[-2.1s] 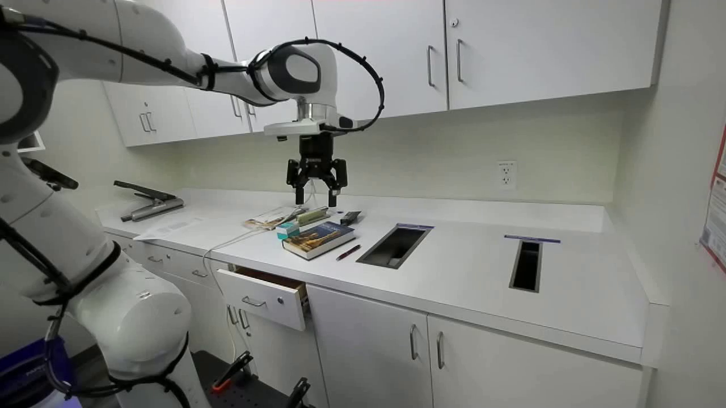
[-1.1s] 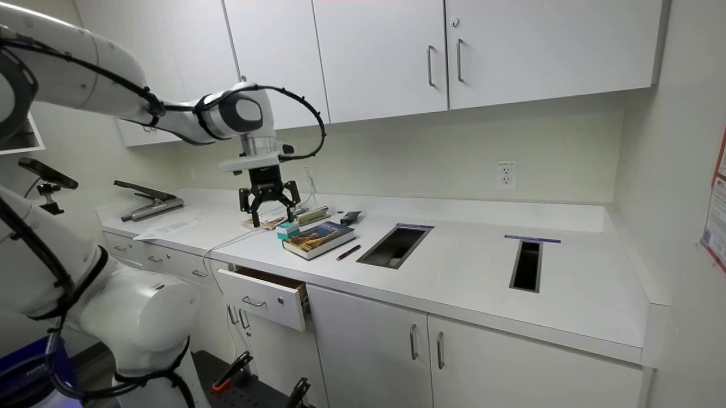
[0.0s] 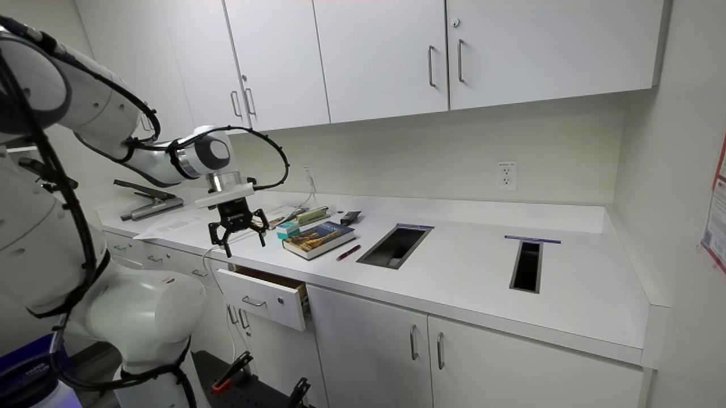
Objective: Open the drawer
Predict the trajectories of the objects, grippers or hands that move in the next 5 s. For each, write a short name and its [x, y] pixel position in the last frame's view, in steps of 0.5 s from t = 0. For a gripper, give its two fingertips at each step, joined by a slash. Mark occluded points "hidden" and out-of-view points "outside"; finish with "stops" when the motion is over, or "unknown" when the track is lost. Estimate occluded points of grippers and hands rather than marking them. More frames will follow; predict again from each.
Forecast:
gripper: [263, 246]/[232, 256] [235, 265]/[207, 283] [234, 286]/[213, 305] [234, 282]/[215, 303] [218, 280]/[208, 303] [224, 289]/[219, 313] [218, 297]/[213, 322] [220, 293]/[217, 318] [221, 300]/[219, 325] [224, 300]/[222, 325] [237, 291]/[236, 314]

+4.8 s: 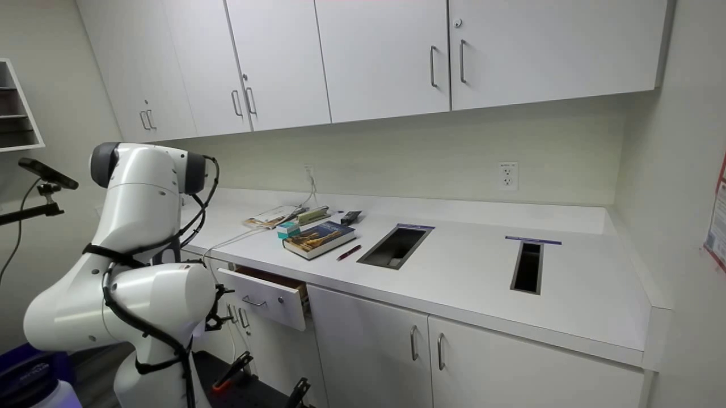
gripper: [232, 293]/[231, 317] [230, 288]/[228, 312] [210, 278]/[206, 303] [213, 274]/[208, 299] [209, 261]/[201, 284] [222, 257]/[214, 280] [245, 255]/[233, 275] [238, 266]/[225, 283] [244, 267]/[230, 284] [248, 271]/[233, 287] [246, 278]/[238, 286]

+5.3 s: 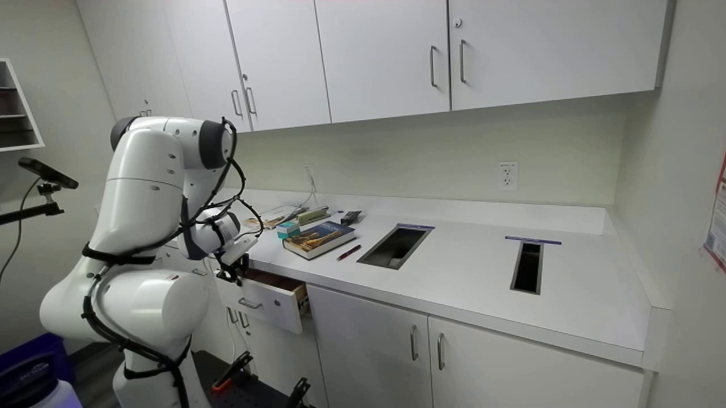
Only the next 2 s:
white drawer: [263, 298] [259, 301] [251, 309] [245, 315] [244, 316]
gripper: [245, 280]/[240, 285] [236, 285]/[232, 290] [213, 300]/[208, 305] [197, 310]/[191, 315] [199, 309]/[185, 323]

